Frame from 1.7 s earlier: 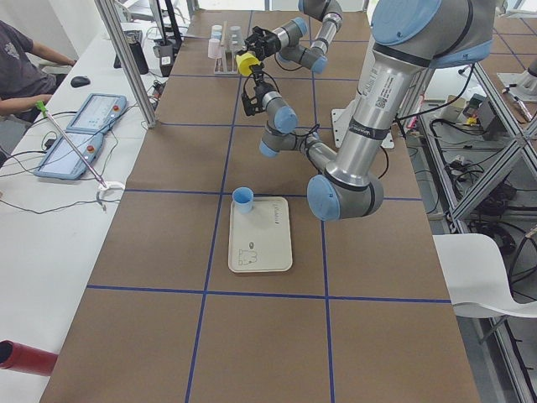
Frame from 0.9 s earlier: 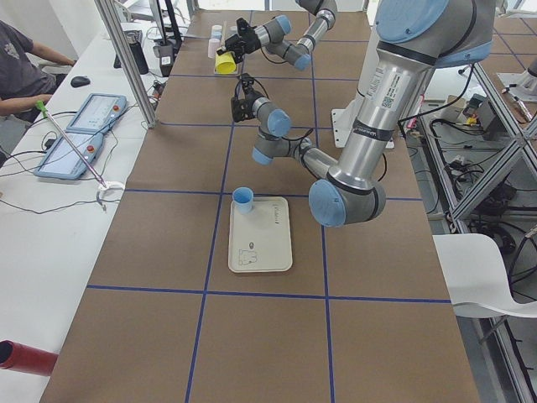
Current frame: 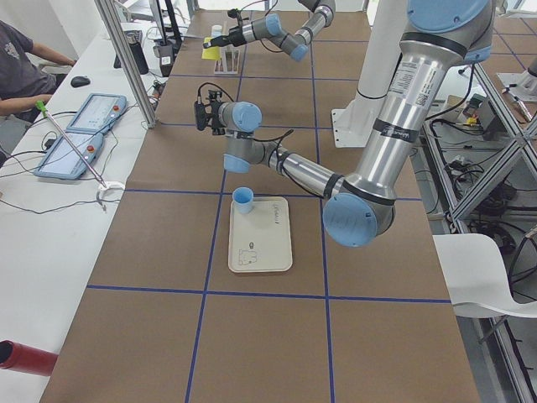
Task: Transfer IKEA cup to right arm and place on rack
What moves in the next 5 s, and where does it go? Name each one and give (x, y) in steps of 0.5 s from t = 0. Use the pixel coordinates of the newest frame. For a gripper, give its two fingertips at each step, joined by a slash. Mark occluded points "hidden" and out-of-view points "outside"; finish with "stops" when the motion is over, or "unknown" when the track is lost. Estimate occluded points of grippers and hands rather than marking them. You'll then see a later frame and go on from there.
yellow cup: (211, 49) (215, 38) (220, 26) (224, 17) (226, 17) (227, 19) (229, 20) (230, 22) (231, 24) stops
robot's left gripper: (210, 125)/(208, 100) (204, 155)/(203, 129) (203, 175)/(203, 148) (204, 183)/(205, 157) (207, 198)/(210, 172) (208, 210)/(212, 185) (211, 220)/(217, 196) stops
robot's right gripper: (204, 47)/(209, 48) (205, 42)/(211, 37) (212, 26)/(217, 18) (218, 20)/(223, 12) (219, 21)/(224, 13) (221, 23)/(225, 14) (223, 25)/(227, 17) (224, 28)/(228, 19) (226, 29)/(230, 20) stops

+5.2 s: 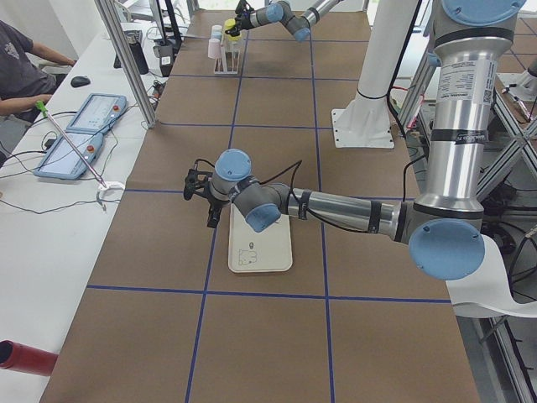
yellow cup: (232, 29) (233, 35) (234, 41) stops
light blue cup: hidden hidden (243, 200) (243, 200) (243, 200) (243, 200) (243, 200) (243, 200) (243, 200) (243, 200) (237, 188)
robot's left gripper: (211, 222)/(216, 197) (210, 222)/(216, 197) (213, 220)/(218, 196) (225, 219)/(228, 196) (235, 221)/(237, 199) (238, 216)/(241, 195) (240, 213)/(243, 193) (241, 215)/(243, 196) (240, 216)/(242, 204) (242, 207)/(242, 206) (238, 195)/(238, 194)
robot's right gripper: (226, 33)/(230, 24) (227, 34)/(232, 22) (225, 27)/(231, 16) (225, 15)/(231, 9) (225, 8)/(231, 10) (229, 11)/(234, 19) (232, 15)/(236, 24) (233, 17)/(236, 26) (233, 18)/(236, 27) (233, 19)/(237, 29) (234, 22)/(238, 32)

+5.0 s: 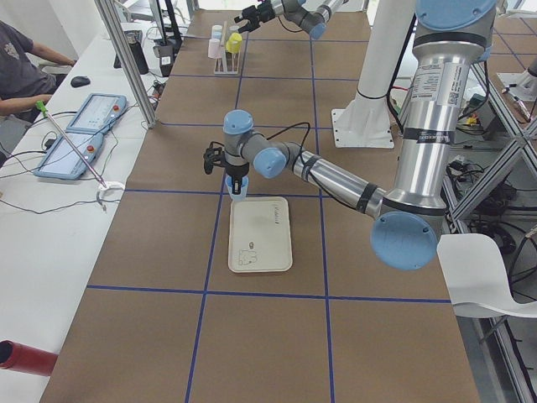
light blue cup: (237, 187) (223, 151) (216, 125) (211, 102) (222, 84) (218, 77) (213, 71) (217, 72) (222, 74) (228, 73) (234, 72)
robot's left gripper: (237, 193)/(237, 193) (225, 157)/(225, 157) (218, 129)/(218, 128) (216, 113)/(215, 112) (226, 96)/(226, 95) (230, 74)/(230, 73) (219, 78)/(219, 78) (222, 83)/(222, 83) (225, 82)/(225, 82) (233, 82)/(233, 82) (238, 80)/(238, 79)
robot's right gripper: (234, 23)/(238, 32) (233, 31)/(238, 45) (235, 33)/(240, 51) (241, 34)/(247, 53) (247, 38)/(253, 58) (247, 44)/(253, 63) (245, 48)/(251, 67) (244, 50)/(250, 69) stops

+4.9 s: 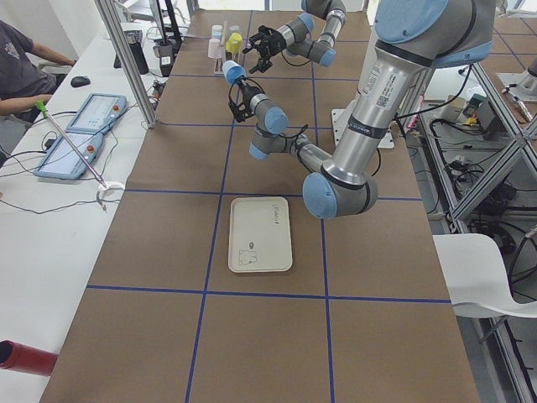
light blue cup: (233, 72) (237, 70) (240, 68) (244, 67) (249, 66) (253, 65) (254, 65) (255, 65) (255, 65) (251, 62) (243, 61)
robot's left gripper: (237, 81)/(237, 80) (241, 78)/(241, 77) (244, 77)/(243, 76) (247, 76)/(246, 75) (250, 76)/(250, 75) (256, 74)/(256, 74) (257, 74)/(257, 73) (258, 71)/(258, 70) (260, 78)/(256, 63) (257, 81)/(252, 62) (240, 89)/(236, 68)
robot's right gripper: (243, 54)/(249, 72) (243, 54)/(249, 72) (243, 55)/(249, 73) (243, 56)/(249, 73) (243, 56)/(249, 74) (243, 56)/(249, 74) (243, 56)/(249, 74) (242, 60)/(247, 73) (242, 60)/(247, 73) (239, 57)/(243, 70) (229, 52)/(233, 64)

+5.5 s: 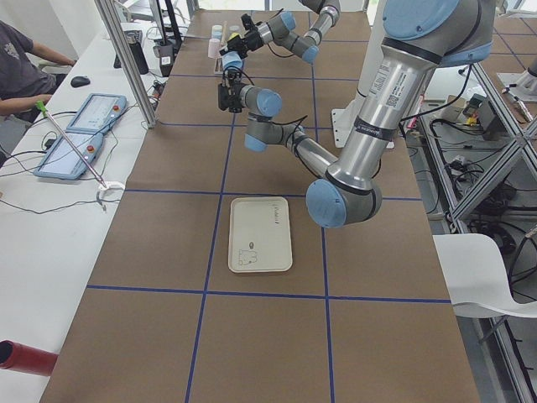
light blue cup: (232, 62) (224, 50) (219, 40) (223, 34) (227, 28) (228, 29) (229, 30) (230, 31) (231, 33) stops
robot's left gripper: (226, 100)/(226, 77) (219, 108)/(221, 86) (215, 124)/(218, 103) (215, 142)/(219, 123) (218, 151)/(222, 133) stops
robot's right gripper: (220, 55)/(224, 62) (213, 49)/(218, 52) (209, 38)/(215, 35) (213, 33)/(220, 26) (217, 31)/(224, 23) (219, 30)/(225, 22) (220, 32)/(226, 24) (223, 34)/(229, 26) (224, 36)/(230, 27) stops

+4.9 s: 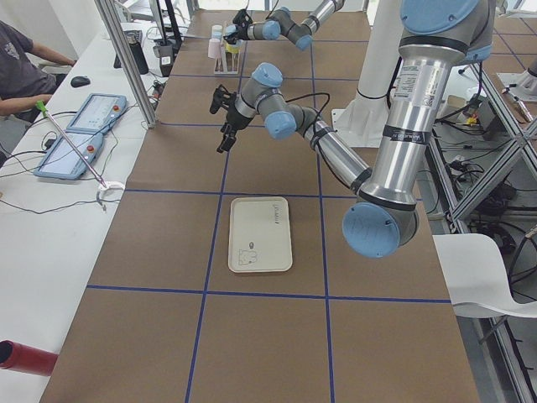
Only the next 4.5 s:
light blue cup: (232, 35) (232, 36) (232, 37) (233, 40) (234, 43) (235, 47) stops
robot's left gripper: (219, 152)/(223, 133) (219, 152)/(222, 133) (219, 152)/(222, 134) (219, 152)/(222, 134) (219, 152)/(223, 134) (218, 151)/(222, 133) (211, 156)/(216, 138) (199, 173)/(208, 156) (203, 208)/(214, 188) (219, 233)/(232, 210)
robot's right gripper: (225, 38)/(231, 30) (225, 39)/(231, 30) (225, 40)/(231, 31) (225, 41)/(231, 32) (225, 42)/(232, 30) (223, 37)/(231, 25) (222, 24)/(230, 13) (222, 13)/outside (234, 8)/outside outside

